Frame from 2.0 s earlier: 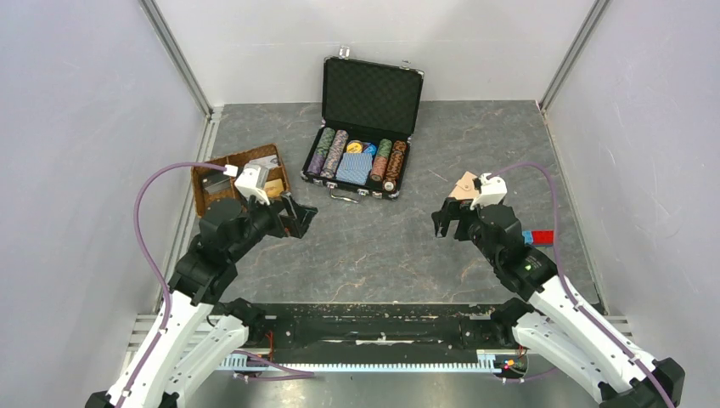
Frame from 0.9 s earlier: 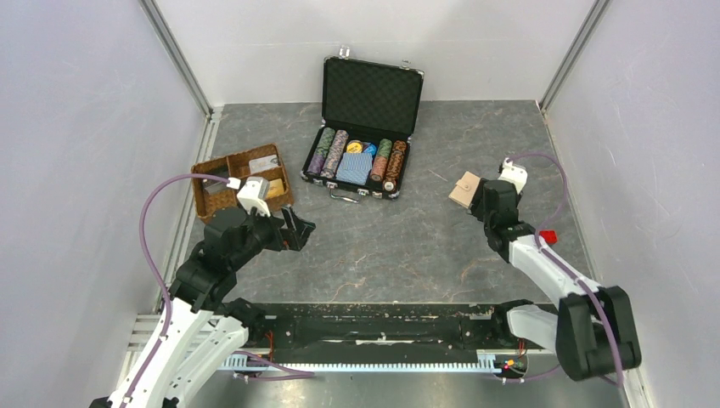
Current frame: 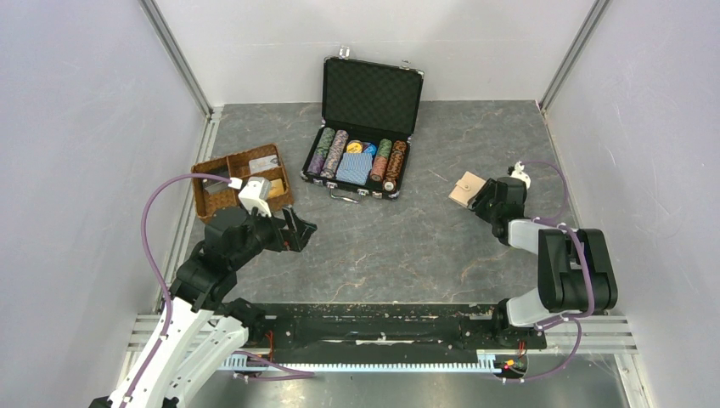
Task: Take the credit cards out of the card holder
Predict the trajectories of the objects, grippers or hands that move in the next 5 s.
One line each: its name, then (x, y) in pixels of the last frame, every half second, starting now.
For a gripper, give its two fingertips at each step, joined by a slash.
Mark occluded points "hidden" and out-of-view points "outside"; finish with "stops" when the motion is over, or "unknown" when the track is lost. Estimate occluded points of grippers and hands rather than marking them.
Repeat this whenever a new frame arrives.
tan card holder: (467, 189) (467, 189) (457, 208) (435, 235) (420, 252) stops
robot's left gripper: (288, 221)/(315, 224) (288, 221)/(315, 224) (288, 221)/(315, 225) (289, 222)/(316, 225) (308, 232)/(333, 234) (347, 255)/(368, 258) (381, 255)/(396, 257) (400, 258)/(407, 259) (404, 265)/(406, 266) (400, 269)/(407, 270) (398, 263)/(414, 266)
robot's right gripper: (472, 200)/(482, 207) (476, 202)/(477, 202) (471, 216)/(471, 216) (446, 249)/(446, 249) (434, 262)/(441, 262) (426, 257)/(433, 256) (423, 259)/(429, 258) (423, 259)/(432, 259) (421, 254)/(427, 255) (420, 249)/(420, 249) (424, 249)/(424, 249)

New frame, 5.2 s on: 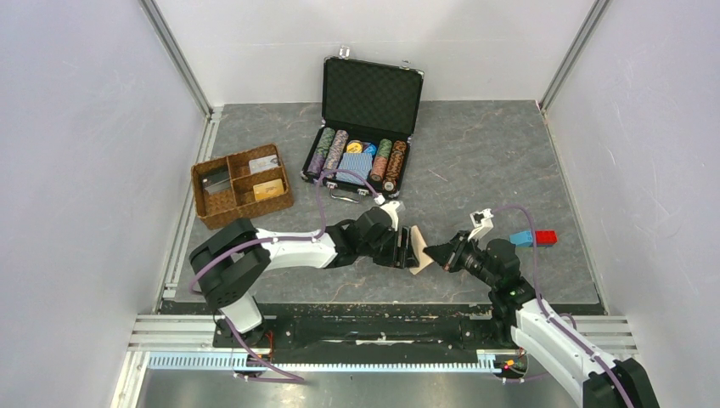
robot's left gripper: (402, 261)/(418, 263) (406, 257)/(420, 259) (405, 258)/(413, 260) (400, 257)/(416, 260) (402, 252)/(419, 256) (407, 251)/(417, 254) (412, 252)/(415, 253) (413, 253)/(413, 253) (407, 253)/(407, 253) (396, 258)/(396, 258) (391, 262)/(391, 262)
robot's right gripper: (424, 249)/(425, 249) (426, 249)/(426, 249) (425, 250)/(426, 249) (425, 249)/(426, 249) (426, 249)/(426, 249) (426, 250)/(426, 250) (426, 250)/(426, 250) (426, 250)/(427, 250) (430, 251)/(430, 251) (432, 265)/(439, 264) (436, 265)/(446, 264)

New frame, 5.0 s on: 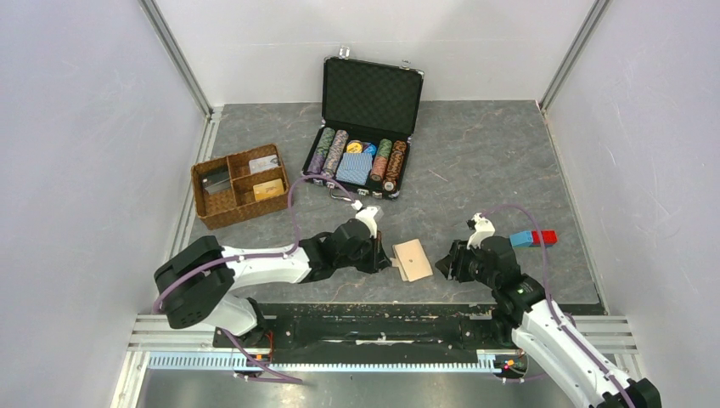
tan card holder: (412, 260) (406, 262) (402, 263) (402, 263) (398, 261) stops
robot's left gripper: (391, 263)/(391, 263) (385, 267)/(385, 267) (385, 267)/(385, 267) (385, 267)/(385, 267) (383, 267)/(383, 267) (382, 267)/(382, 267) (378, 270)/(378, 270) (372, 271)/(372, 271) stops
robot's right gripper: (435, 264)/(446, 263) (420, 272)/(437, 267) (402, 277)/(425, 264) (398, 279)/(421, 265) (403, 271)/(423, 259) (396, 275)/(418, 261) (403, 268)/(416, 261) (424, 249)/(438, 246) (434, 260)/(447, 257) (419, 253)/(433, 249) (400, 247)/(411, 242)

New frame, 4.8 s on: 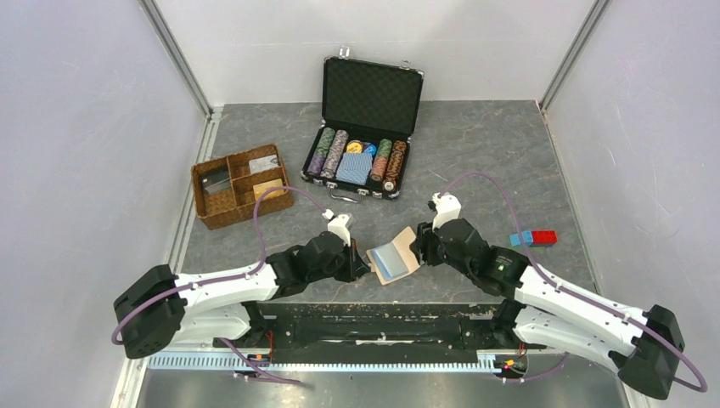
tan card holder: (396, 256) (396, 256) (395, 255) (391, 250) (390, 250) (390, 248) (387, 245) (382, 245) stops
robot's right gripper: (411, 245)/(424, 241) (389, 256)/(407, 246) (383, 271)/(404, 257) (387, 266)/(404, 256) (387, 265)/(405, 254) (382, 265)/(399, 252) (387, 258)/(396, 252) (386, 255)/(400, 247) (390, 252)/(403, 243) (399, 239)/(411, 233) (397, 239)/(408, 231)

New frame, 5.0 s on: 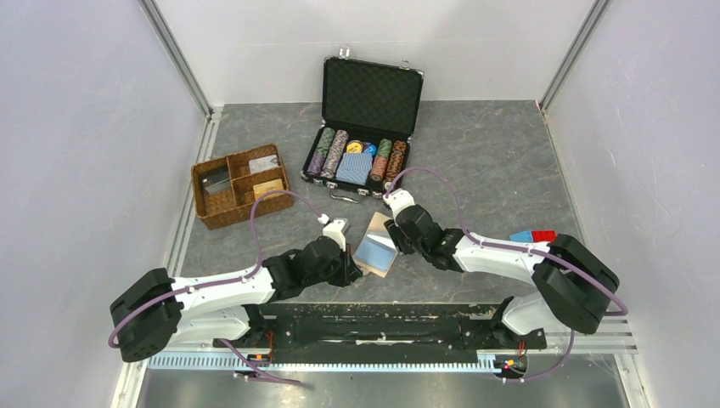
tan card holder: (379, 245) (380, 245) (394, 255) (410, 265) stops
robot's left gripper: (361, 272)/(361, 272) (361, 272)/(361, 272) (366, 276)/(366, 276) (384, 285)/(384, 285) stops
robot's right gripper: (396, 238)/(408, 231) (396, 231)/(396, 230) (417, 245)/(417, 245) (440, 262)/(444, 260) (423, 238)/(430, 235) (405, 262)/(415, 255) (400, 276)/(416, 262) (398, 276)/(417, 261) (398, 276)/(414, 263) (401, 273)/(415, 263) (412, 269)/(427, 259)

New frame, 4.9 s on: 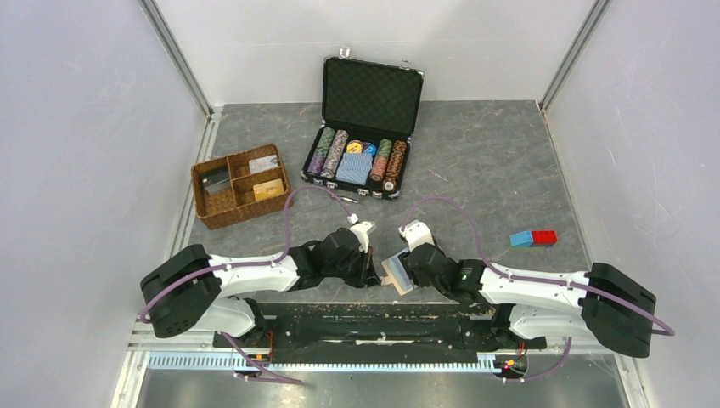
robot's right gripper: (411, 269)/(426, 260) (427, 259)/(444, 251) (427, 243)/(442, 238) (406, 266)/(423, 257) (399, 274)/(418, 262) (396, 278)/(417, 264) (399, 274)/(414, 264) (409, 270)/(426, 261) (422, 259)/(440, 252) (427, 249)/(444, 242) (401, 268)/(421, 256)

